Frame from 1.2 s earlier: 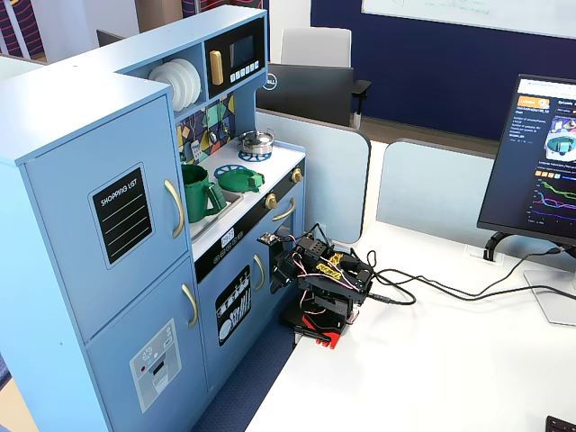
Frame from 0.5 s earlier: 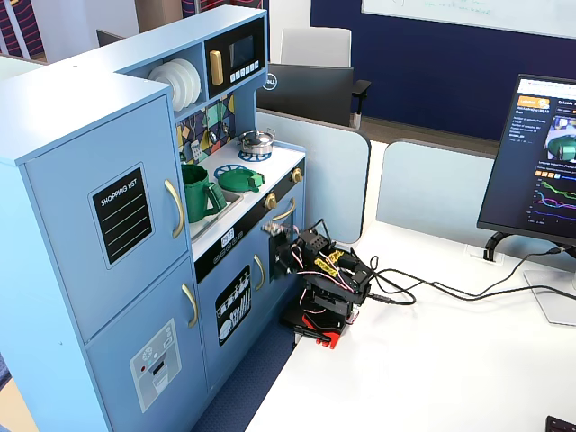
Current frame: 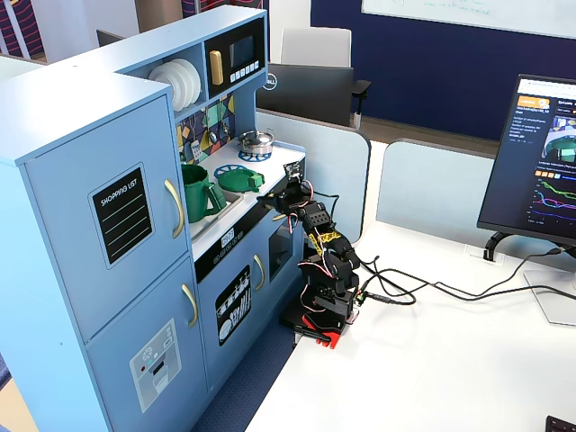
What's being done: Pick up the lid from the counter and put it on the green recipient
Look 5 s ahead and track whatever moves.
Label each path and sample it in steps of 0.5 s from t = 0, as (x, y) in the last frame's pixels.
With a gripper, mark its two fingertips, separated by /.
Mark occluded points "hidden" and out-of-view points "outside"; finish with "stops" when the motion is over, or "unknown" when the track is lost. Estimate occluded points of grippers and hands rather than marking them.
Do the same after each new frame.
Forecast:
green lid: (239, 180) (239, 180) (239, 180) (237, 179) (224, 162) (212, 152) (203, 158) (194, 164) (192, 169) stops
black robot gripper: (256, 199)/(259, 198) (246, 186)/(253, 183) (236, 184)/(250, 177) (239, 180)/(249, 175) (231, 163)/(239, 159) (220, 153)/(227, 149) (209, 159)/(216, 154) (198, 164)/(205, 160) (195, 170)/(202, 165) (194, 173)/(205, 164) (209, 178)/(220, 171)

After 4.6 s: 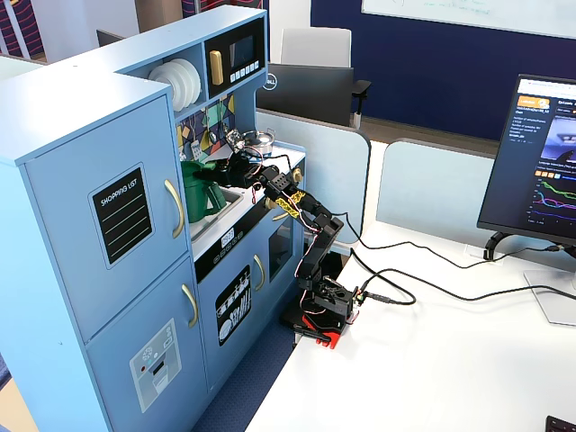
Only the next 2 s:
black robot gripper: (193, 174)/(206, 164) (213, 179)/(223, 173) (250, 233)/(256, 230) (271, 285)/(274, 284) (272, 293)/(275, 292)

